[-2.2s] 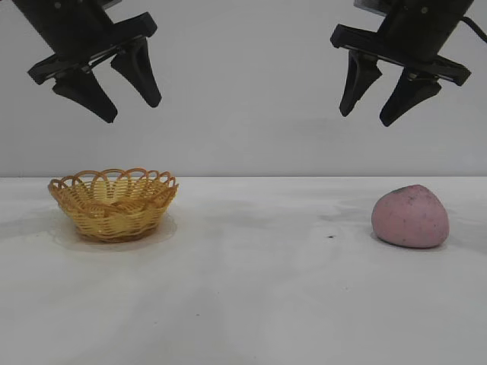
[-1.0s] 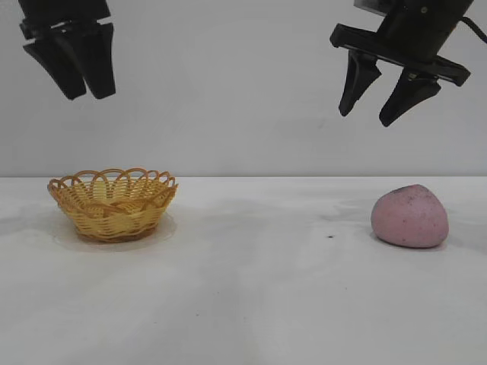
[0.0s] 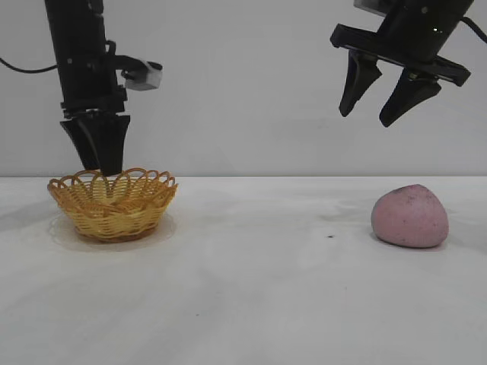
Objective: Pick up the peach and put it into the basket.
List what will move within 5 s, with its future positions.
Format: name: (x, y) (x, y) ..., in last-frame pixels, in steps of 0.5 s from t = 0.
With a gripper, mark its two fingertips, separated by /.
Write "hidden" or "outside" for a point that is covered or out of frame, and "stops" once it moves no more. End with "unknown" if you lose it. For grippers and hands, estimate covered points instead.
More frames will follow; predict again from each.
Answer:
yellow wicker basket: (113, 205) (123, 199) (142, 187) (168, 185) (219, 170) (258, 179) (255, 197) (253, 198) (250, 204) (247, 211) (247, 211)
left gripper: (92, 170)/(112, 175) (89, 173)/(106, 179) (94, 165)/(107, 169) (99, 168)/(115, 166) (140, 172)/(151, 163) (177, 191)/(186, 179) (176, 211)/(183, 198) (175, 211)/(183, 198) (149, 203)/(190, 181) (117, 186)/(190, 158) (45, 150)/(79, 141)

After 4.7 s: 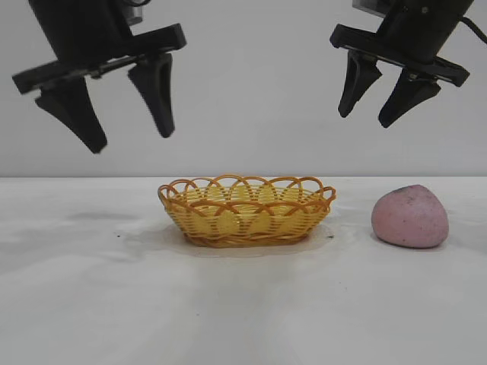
pink peach: (410, 217) (410, 217) (410, 217) (410, 217) (410, 217) (410, 217) (410, 217) (410, 217) (410, 217) (411, 220) (423, 175)
left gripper: (97, 152)/(167, 137) (4, 148)/(11, 143) outside outside outside outside outside outside outside outside outside
right gripper: (342, 117)/(384, 127) (342, 119)/(384, 130) (344, 121)/(386, 132) (346, 124)/(389, 134) (350, 115)/(392, 124) (373, 66)/(413, 71) (398, 71)/(440, 76) (407, 117)/(449, 120) (405, 175)/(450, 178) (415, 203)/(442, 202) (414, 161)/(437, 155)

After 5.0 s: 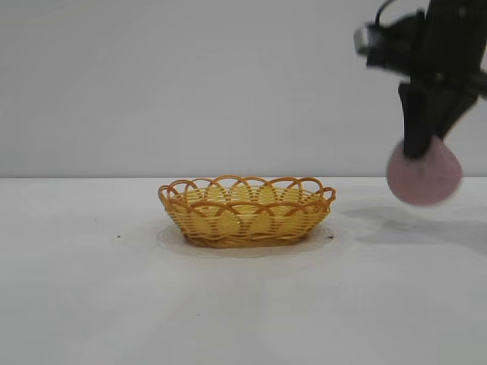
pink peach: (424, 170) (298, 105) (252, 178) (254, 200) stops
right gripper: (414, 157)/(437, 151) (296, 88)/(318, 80) (247, 167)/(269, 161) (219, 161)/(276, 170) (310, 145)/(364, 150) (406, 128)/(454, 129) (470, 92)/(485, 91) outside outside outside outside

